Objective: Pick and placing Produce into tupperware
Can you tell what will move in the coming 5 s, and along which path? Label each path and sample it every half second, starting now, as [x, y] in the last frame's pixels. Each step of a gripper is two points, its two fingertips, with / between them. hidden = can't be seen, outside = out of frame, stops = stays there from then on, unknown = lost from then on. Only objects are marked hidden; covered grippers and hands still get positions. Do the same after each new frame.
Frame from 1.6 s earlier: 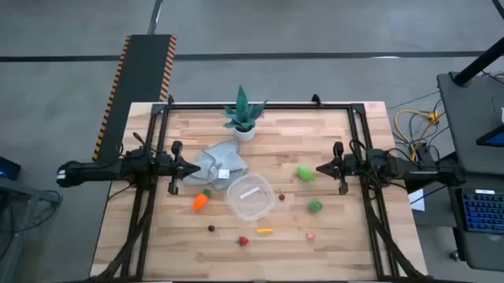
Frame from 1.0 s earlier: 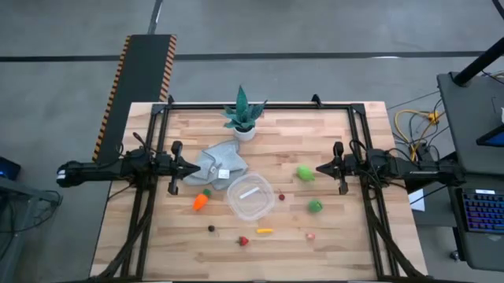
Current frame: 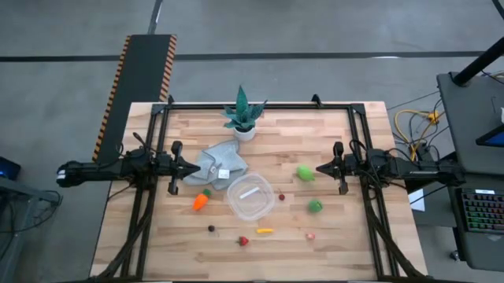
robot's left gripper: [200, 168]/[200, 168] [200, 168]/[200, 168] [200, 168]/[200, 168] [200, 168]/[200, 168] [200, 168]/[200, 168] [197, 158]/[197, 158] [197, 138]/[202, 150] [209, 140]/[211, 154] [215, 149]/[218, 161] [213, 154]/[215, 166] [212, 156]/[215, 168]
robot's right gripper: [316, 169]/[316, 169] [316, 169]/[316, 169] [316, 169]/[316, 169] [316, 169]/[316, 169] [316, 168]/[316, 168] [316, 166]/[316, 166] [318, 152]/[318, 151] stops

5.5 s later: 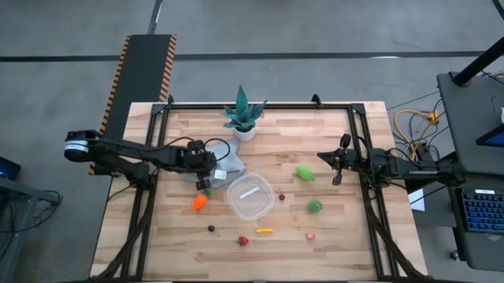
grey cloth: [214, 164] [215, 164] [220, 163] [222, 159] [218, 151] [209, 133] [191, 109] [198, 106] [199, 119] [199, 123] [199, 124]
yellow lemon: hidden hidden hidden [206, 170] [202, 166] [198, 162] [194, 159] [190, 158] stops
robot's left gripper: [213, 164]/[214, 168] [218, 164]/[218, 164] [212, 148]/[212, 148] [209, 131]/[209, 131] [208, 118]/[208, 118] [184, 91]/[184, 91] [173, 63]/[173, 63] [179, 72]/[179, 72] [182, 91]/[182, 91] [188, 107]/[188, 107] [191, 112]/[191, 112]

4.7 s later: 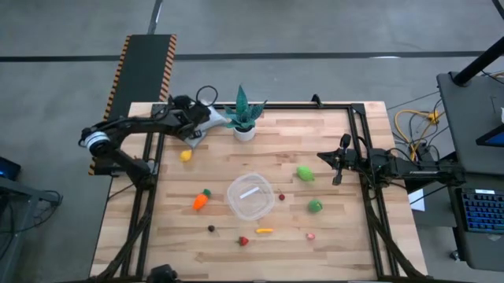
yellow lemon: [186, 156] [188, 157] [190, 158] [194, 160] [199, 161] [206, 162] [213, 162] [221, 160] [229, 155] [236, 148] [240, 146]
robot's left gripper: [191, 112]/[191, 112] [192, 109]/[194, 112] [191, 97]/[197, 106] [200, 111]/[206, 122] [202, 137]/[205, 148] [208, 150]/[215, 156] [210, 151]/[219, 156] [219, 152]/[225, 161] [226, 153]/[223, 163] [227, 152]/[225, 163] [235, 149]/[235, 160]

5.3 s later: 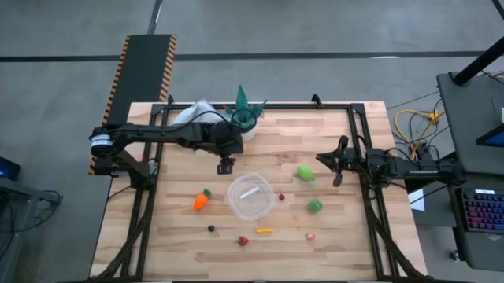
yellow lemon: [241, 147] [240, 149] hidden [244, 158] [244, 159] hidden hidden hidden [253, 160] [257, 160] [263, 155]
robot's left gripper: [237, 146]/[237, 157] [235, 147]/[234, 158] [236, 148]/[235, 159] [239, 148]/[239, 159] [240, 150]/[238, 160] [241, 150]/[239, 160] [242, 148]/[238, 158] [250, 152]/[243, 160] [256, 152]/[249, 159] [262, 153]/[254, 159] [263, 145]/[259, 153]

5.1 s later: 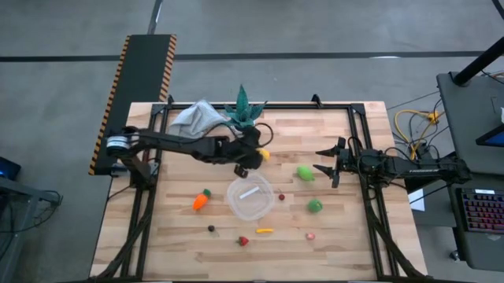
yellow lemon: [264, 154] [270, 150] [276, 146] [280, 140] [283, 133] [283, 125] [283, 120] stops
orange toy carrot: [202, 200] [202, 200] [202, 200] [202, 200] [202, 200] [202, 200] [202, 200] [202, 200] [202, 200] [202, 200] [214, 197]
robot's left gripper: [262, 145]/[259, 153] [231, 162]/[231, 169] [239, 164]/[239, 171] [213, 184]/[218, 195] [199, 193]/[208, 202] [199, 196]/[207, 206] [197, 196]/[204, 205] [199, 197]/[206, 207] [201, 199]/[205, 206] [201, 199]/[204, 205] [201, 193]/[205, 200]

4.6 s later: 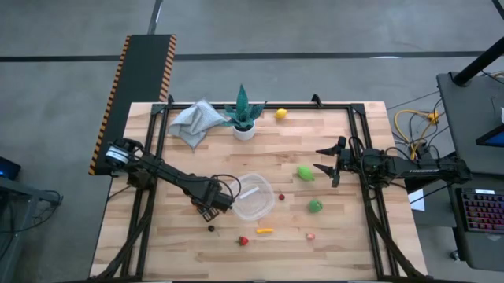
yellow lemon: [280, 114] [281, 117] [282, 121] [283, 124] [283, 130] [281, 135] [279, 139] [278, 144] stops
orange toy carrot: [202, 200] [217, 196] [233, 192] [249, 188] [250, 194] [253, 198] [257, 202] [261, 206] stops
robot's left gripper: [201, 199]/[204, 205] [204, 191]/[207, 198] [235, 181]/[237, 188] [247, 183]/[250, 190] [250, 190]/[252, 197] [252, 191]/[254, 202] [258, 188]/[259, 201] [235, 166]/[235, 166] [197, 164]/[197, 164] stops

